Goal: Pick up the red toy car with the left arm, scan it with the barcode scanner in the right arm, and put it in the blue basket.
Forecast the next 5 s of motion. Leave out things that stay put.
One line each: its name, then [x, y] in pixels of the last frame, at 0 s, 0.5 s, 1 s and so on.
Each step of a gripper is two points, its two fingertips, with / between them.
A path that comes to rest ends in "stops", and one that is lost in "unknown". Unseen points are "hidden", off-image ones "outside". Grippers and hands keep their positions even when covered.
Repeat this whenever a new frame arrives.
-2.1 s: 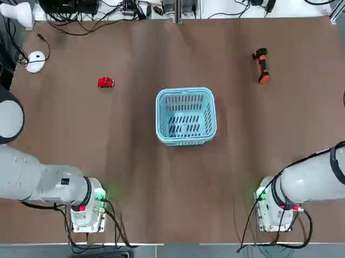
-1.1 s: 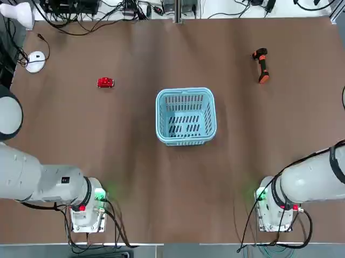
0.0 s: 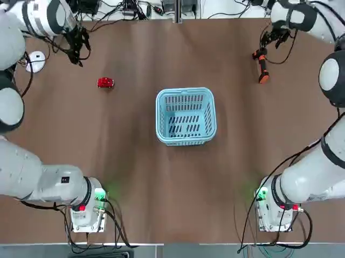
red toy car: [106, 83] [106, 83] [106, 83] [106, 83] [106, 83] [106, 83] [109, 73] [118, 61] [136, 54] [156, 50] [167, 54]
black and orange barcode scanner: [262, 65] [262, 65] [262, 65] [262, 65] [262, 65] [262, 65] [256, 66] [246, 66] [232, 65] [217, 66] [210, 66]
left gripper: [82, 67]/[89, 51] [91, 79]/[97, 64] [96, 86]/[101, 71] [99, 90]/[103, 75] [100, 91]/[105, 77] [102, 88]/[105, 78] [106, 78]/[108, 69] [114, 67]/[117, 57] [131, 59]/[134, 50] [151, 56]/[153, 46] [162, 60]/[164, 50]
right gripper: [261, 46]/[277, 48] [258, 57]/[271, 59] [256, 59]/[269, 62] [256, 61]/[267, 63] [258, 62]/[266, 62] [258, 62]/[265, 62] [253, 63]/[259, 62] [243, 63]/[250, 62] [229, 63]/[236, 61] [215, 63]/[221, 62] [209, 63]/[215, 62]

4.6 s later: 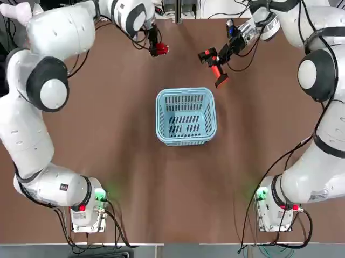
red toy car: [160, 49] [169, 55] [177, 60] [177, 60] [180, 66] [184, 82] [186, 104] [184, 113] [185, 118] [189, 122] [191, 124]
black and orange barcode scanner: [213, 66] [209, 66] [205, 67] [204, 68] [215, 60] [240, 45] [273, 37] [275, 36] [268, 41] [267, 50] [266, 57]
left gripper: [155, 55]/[156, 45] [164, 61]/[166, 51] [172, 66]/[174, 56] [173, 66]/[174, 55] [175, 72]/[177, 62] [180, 88]/[181, 77] [182, 109]/[184, 98] [180, 118]/[182, 108] [180, 123]/[183, 113] [185, 126]/[188, 116] [186, 128]/[190, 118]
right gripper: [212, 63]/[218, 62] [208, 63]/[214, 62] [204, 64]/[211, 63] [203, 65]/[209, 64] [214, 57]/[220, 56] [238, 42]/[244, 41] [270, 32]/[277, 30] [272, 32]/[278, 30] [264, 36]/[271, 35] [263, 46]/[270, 45] [262, 54]/[269, 53]

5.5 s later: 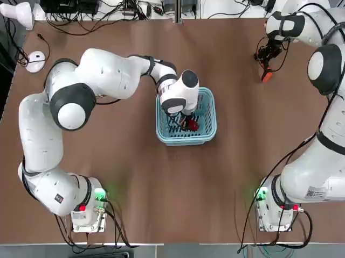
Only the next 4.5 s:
left gripper: [185, 129]/[189, 119] [184, 132]/[191, 117] [183, 130]/[191, 114] [178, 118]/[187, 103] [163, 92]/[173, 77] [136, 60]/[151, 45] [102, 33]/[120, 20] [70, 19]/[89, 9] [59, 17]/[78, 7] [53, 16]/[72, 6]
right gripper: [261, 61]/[267, 60] [260, 62]/[267, 62] [258, 58]/[270, 62] [261, 51]/[275, 53] [269, 34]/[285, 36] [274, 21]/[290, 24] outside outside outside outside

